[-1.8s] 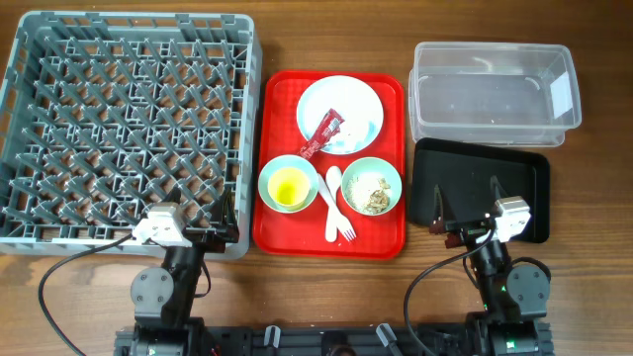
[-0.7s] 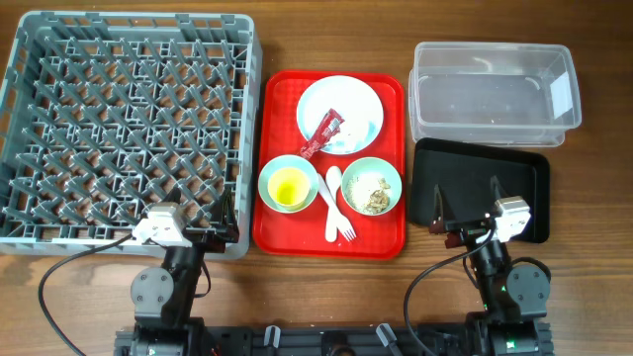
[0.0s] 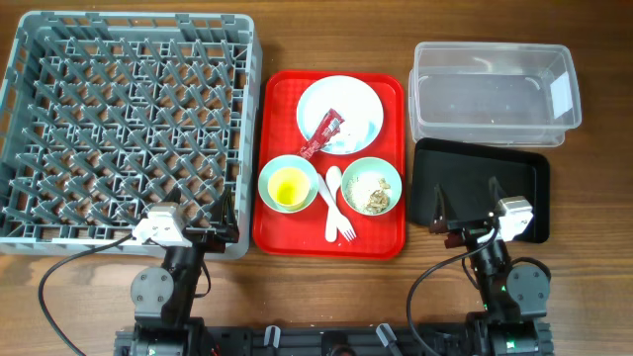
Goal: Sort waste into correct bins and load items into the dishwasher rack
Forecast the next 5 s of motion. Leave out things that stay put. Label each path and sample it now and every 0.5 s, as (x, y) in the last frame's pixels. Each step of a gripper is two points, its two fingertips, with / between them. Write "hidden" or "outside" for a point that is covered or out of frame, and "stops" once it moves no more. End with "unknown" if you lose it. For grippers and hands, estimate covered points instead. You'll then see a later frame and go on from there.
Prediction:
crumpled white napkin: (348, 133) (348, 133) (348, 133) (348, 133) (348, 133) (355, 129) (365, 123) (376, 116) (426, 103) hidden (433, 109)
robot's left gripper: (176, 189)/(224, 188) (166, 204)/(216, 196) stops
robot's right gripper: (439, 184)/(489, 178) (443, 185)/(493, 184) (440, 158)/(494, 157) (395, 122)/(449, 112) (346, 105)/(387, 102) (341, 121)/(368, 123) (352, 127)/(362, 128) (381, 110)/(381, 110) (442, 65)/(476, 79) (355, 88)/(391, 95) (315, 132)/(348, 140)

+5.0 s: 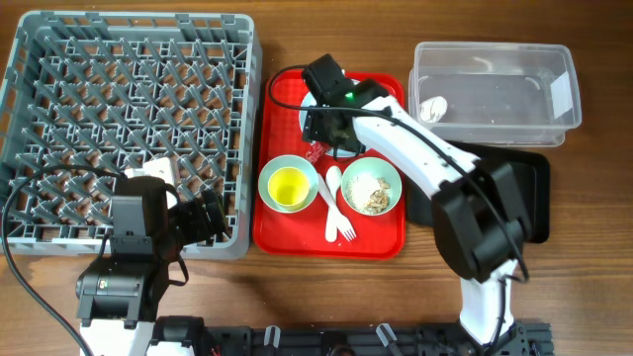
red wrapper: (328, 136) hidden (459, 100) (464, 112) (467, 120) stops
green bowl: (371, 186) (371, 186) (371, 186) (371, 186) (371, 186) (371, 186) (389, 181) (419, 173) (442, 176) (441, 172) (439, 157)
rice and food scraps: (371, 192) (371, 192) (371, 192) (371, 192) (371, 192) (371, 192) (390, 187) (422, 180) (449, 186) (451, 195) (446, 192)
robot's right gripper: (315, 132)/(348, 140) (326, 144)/(338, 147) (413, 79)/(414, 79) (449, 74)/(483, 88) (376, 146)/(416, 146) (334, 198)/(358, 191) (345, 202)/(346, 202) (380, 169)/(380, 169) (432, 163)/(432, 163) (439, 156)/(439, 156) (440, 146)/(440, 146)

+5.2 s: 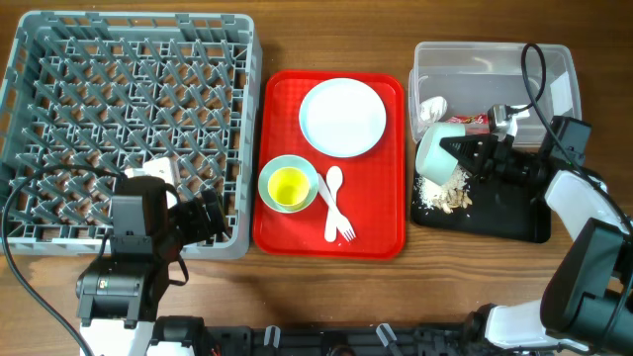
green bowl: (440, 152) (442, 149) (445, 152) (459, 152) (470, 160) (377, 110) (346, 128) stops
yellow cup: (288, 187) (288, 187) (288, 187) (288, 187) (288, 187) (288, 187) (288, 187) (288, 187) (291, 183) (300, 172) (298, 164)
robot's left gripper: (165, 209)/(216, 196) (165, 209)/(216, 196) (165, 209)/(216, 196) (165, 209)/(216, 196) (165, 209)/(216, 196) (164, 209)/(216, 195) (164, 209)/(216, 195) (164, 209)/(216, 195) (164, 209)/(216, 195) (200, 176)/(245, 170) (279, 152)/(294, 167)
robot's right gripper: (442, 143)/(442, 143) (442, 143)/(442, 143) (438, 162)/(438, 162) (430, 153)/(431, 153) (455, 161)/(456, 161) (347, 113)/(347, 112) (323, 149)/(338, 143) (302, 166)/(322, 159) (311, 189)/(311, 189) (355, 157)/(356, 157) (311, 161)/(311, 161)

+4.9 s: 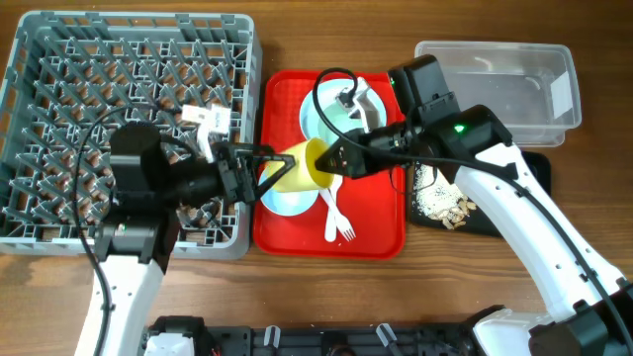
yellow cup: (301, 166) (286, 156) (295, 154) (297, 154) (297, 154) (300, 153) (278, 147) (189, 159) (141, 174) (148, 181) (155, 189)
robot's left gripper: (271, 150)/(291, 161) (290, 165)/(293, 181) (280, 159)/(283, 175) (285, 158)/(289, 177) (288, 157)/(291, 175) (290, 160)/(292, 175) (287, 160)/(293, 170) (168, 194)/(189, 180) (126, 204)/(149, 189) (129, 209)/(173, 179) (168, 156)/(217, 140)
robot's right gripper: (318, 165)/(318, 165) (302, 155)/(302, 155) (312, 153)/(312, 153) (313, 153)/(314, 153) (312, 157)/(312, 157) (314, 157)/(314, 157) (338, 147)/(347, 151) (405, 159)/(422, 162) (412, 160)/(430, 163) (412, 160)/(430, 163) (420, 170)/(442, 173)

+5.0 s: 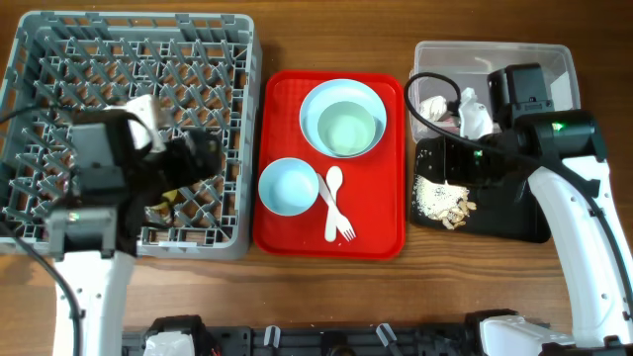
light blue bowl: (288, 187) (288, 187) (288, 189) (242, 125) (188, 102) (172, 98) (158, 115) stops
robot's left gripper: (168, 156)/(217, 140) (299, 180)/(342, 193) (317, 200)/(317, 200) (272, 133)/(272, 133) (200, 96)/(200, 96) (181, 95)/(182, 95) (163, 128)/(165, 114) (138, 157)/(152, 123) (177, 139)/(218, 122) (313, 93)/(362, 104) (348, 130)/(380, 141)
robot's right gripper: (420, 170)/(442, 173) (444, 166)/(486, 178) (445, 167)/(486, 179) (445, 167)/(486, 179) (445, 168)/(486, 179) (445, 170)/(486, 181) (445, 170)/(486, 181) (445, 171)/(486, 182) (460, 172)/(501, 190) (484, 173)/(536, 201) (484, 174)/(536, 200)

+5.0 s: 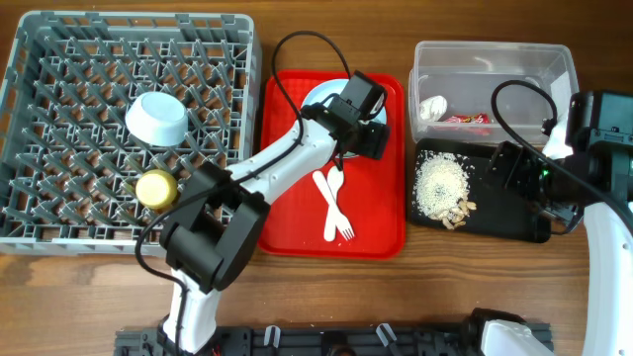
green bowl: (346, 128) (346, 128) hidden (212, 66) (199, 80) (198, 81) (198, 79) (198, 71) (205, 72) (192, 76) (187, 88)
robot's left gripper: (348, 130)/(380, 141) (362, 137)/(362, 137) (324, 77)/(324, 77) (217, 58)/(217, 58) (194, 63)/(194, 63) (195, 68)/(195, 68) (191, 58)/(191, 58) (196, 58)/(196, 58) (200, 61)/(200, 61) (190, 73)/(191, 71) (150, 102)/(165, 73)

